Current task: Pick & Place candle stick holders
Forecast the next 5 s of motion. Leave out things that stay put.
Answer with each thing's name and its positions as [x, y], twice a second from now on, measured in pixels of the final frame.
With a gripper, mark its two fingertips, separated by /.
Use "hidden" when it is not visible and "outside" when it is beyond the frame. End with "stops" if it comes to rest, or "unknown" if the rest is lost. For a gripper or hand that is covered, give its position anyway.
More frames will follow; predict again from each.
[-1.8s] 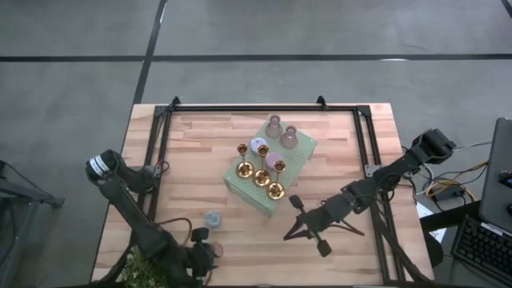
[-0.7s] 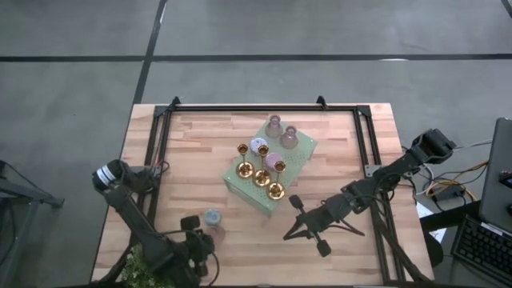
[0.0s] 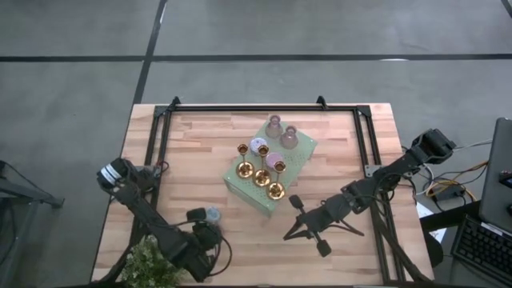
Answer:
pink glass candle holder: [214, 235] [222, 242] [266, 249] [266, 249] [266, 249] [266, 249] [272, 250] [283, 257] [285, 258] [290, 258] [299, 227]
robot's left gripper: [214, 231]/[215, 236] [228, 240]/[228, 242] [258, 246]/[258, 248] [266, 247]/[266, 249] [272, 253]/[271, 255] [272, 251]/[271, 253] [273, 250]/[272, 253] [272, 251]/[271, 255] [269, 244]/[268, 248] [254, 240]/[253, 244] [230, 220]/[229, 224]
robot's right gripper: [284, 239]/[284, 239] [288, 244]/[288, 244] [286, 245]/[285, 244] [279, 245]/[275, 232] [271, 256]/[265, 243] [270, 257]/[265, 245] [271, 256]/[268, 250] [277, 261]/[273, 255] [279, 264]/[275, 257] [285, 270]/[281, 264] [291, 235]/[289, 228]

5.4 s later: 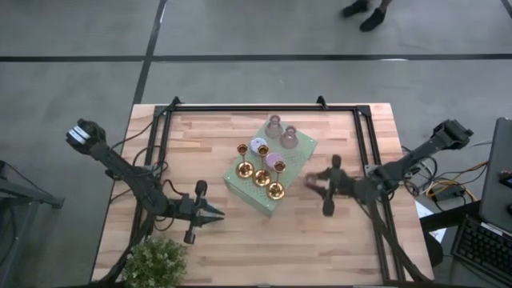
pink glass candle holder: [314, 183] [310, 164] [306, 149] [304, 147] [302, 146] stops
robot's left gripper: [225, 214]/[224, 218] [225, 214]/[224, 218] [225, 214]/[224, 218] [225, 214]/[224, 218] [225, 214]/[224, 218] [225, 214]/[224, 218] [225, 214]/[224, 218] [226, 207]/[226, 214] [218, 204]/[220, 213] [212, 202]/[213, 206] [208, 206]/[208, 206]
robot's right gripper: [303, 186]/[304, 179] [305, 155]/[308, 150] [300, 146]/[304, 142] [300, 143]/[304, 139] [297, 143]/[301, 139] [296, 145]/[302, 137] [302, 149]/[309, 139] [306, 173]/[310, 160] [317, 208]/[315, 193] [316, 225]/[313, 211] [315, 228]/[311, 213]

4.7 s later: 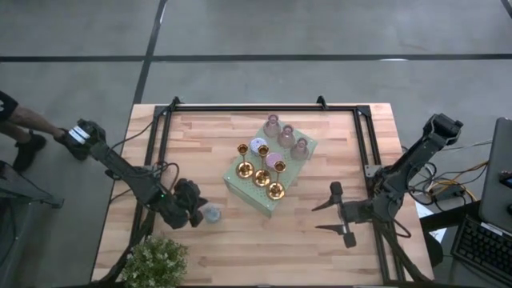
blue glass candle holder: [212, 214] [216, 220] [228, 231] [245, 245] [252, 249] [252, 250] [252, 250] [252, 250] hidden hidden hidden
robot's left gripper: [209, 203]/[210, 203] [215, 211]/[215, 211] [230, 225]/[230, 225] [252, 232]/[252, 232] [258, 226]/[258, 226] [246, 217]/[246, 217] [231, 214]/[231, 215] [217, 207]/[217, 208] [210, 214]/[210, 214] [207, 208]/[207, 208] [208, 209]/[208, 210]
robot's right gripper: [315, 227]/[312, 212] [313, 230]/[310, 215] [310, 234]/[306, 219] [309, 234]/[306, 219] [303, 238]/[300, 224] [283, 260]/[277, 244] [258, 262]/[252, 239] [249, 262]/[243, 240] [252, 260]/[247, 239] stops

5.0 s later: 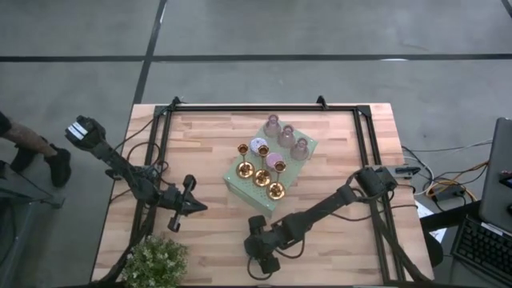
blue glass candle holder: hidden hidden hidden hidden [292, 239] [305, 212] [306, 190] [301, 175] [295, 172] stops
robot's left gripper: [208, 209]/[208, 210] [208, 209]/[208, 210] [208, 209]/[208, 210] [209, 210]/[208, 210] [209, 210]/[209, 211] [212, 196]/[212, 196] [204, 196]/[204, 196] [195, 188]/[195, 189] stops
robot's right gripper: [253, 257]/[249, 241] [255, 257]/[251, 241] [260, 261]/[255, 245] [273, 260]/[267, 243] [293, 249]/[288, 231] [304, 220]/[304, 203] [303, 197]/[306, 181] [298, 182]/[302, 167] [291, 179]/[295, 164] [288, 177]/[292, 162] [286, 178]/[291, 159]

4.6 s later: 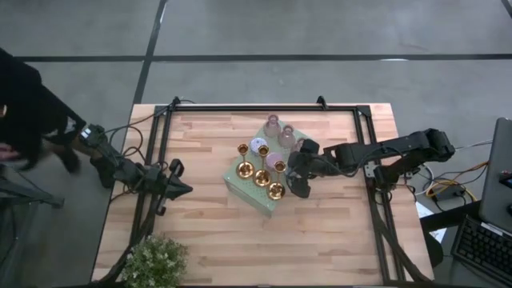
robot's right gripper: [287, 177]/[292, 161] [286, 178]/[291, 159] [292, 174]/[297, 156] [304, 179]/[304, 178] [315, 201]/[315, 201] [328, 199]/[328, 199] [334, 192]/[334, 192] [334, 187]/[334, 187] stops

